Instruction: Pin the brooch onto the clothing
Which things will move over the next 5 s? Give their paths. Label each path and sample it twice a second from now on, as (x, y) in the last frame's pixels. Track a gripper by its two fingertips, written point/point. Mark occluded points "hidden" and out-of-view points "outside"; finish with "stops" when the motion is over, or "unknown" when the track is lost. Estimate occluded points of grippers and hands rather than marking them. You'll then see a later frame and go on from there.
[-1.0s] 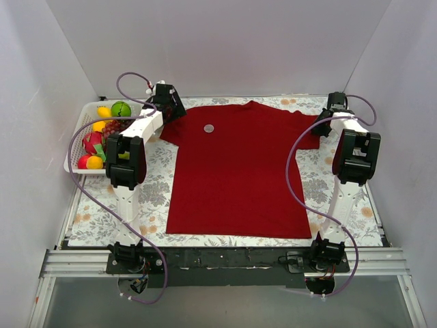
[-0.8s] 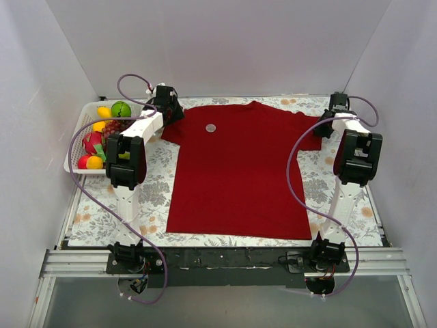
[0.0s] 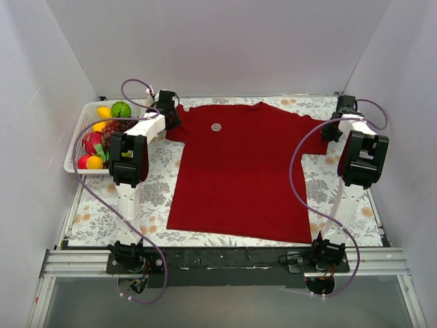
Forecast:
round silver brooch: (216, 127) (216, 127) (216, 127) (216, 127) (216, 127) (216, 127) (215, 128) (214, 133) stops
robot's left gripper: (174, 126)/(174, 126) (170, 131)/(171, 131) (167, 132)/(168, 132) (172, 130)/(184, 125) (177, 159)/(198, 152) (187, 190)/(210, 187) (188, 195)/(210, 192) (187, 202)/(210, 199) (181, 206)/(205, 202) (182, 174)/(206, 170) (169, 161)/(192, 157)
robot's right gripper: (324, 139)/(324, 139) (324, 139)/(324, 139) (324, 139)/(324, 139) (316, 121)/(316, 121) (273, 150)/(287, 152) (253, 185)/(269, 182) (258, 198)/(274, 195) (261, 202)/(278, 200) (260, 196)/(280, 194) (262, 178)/(283, 175) (274, 161)/(296, 156)

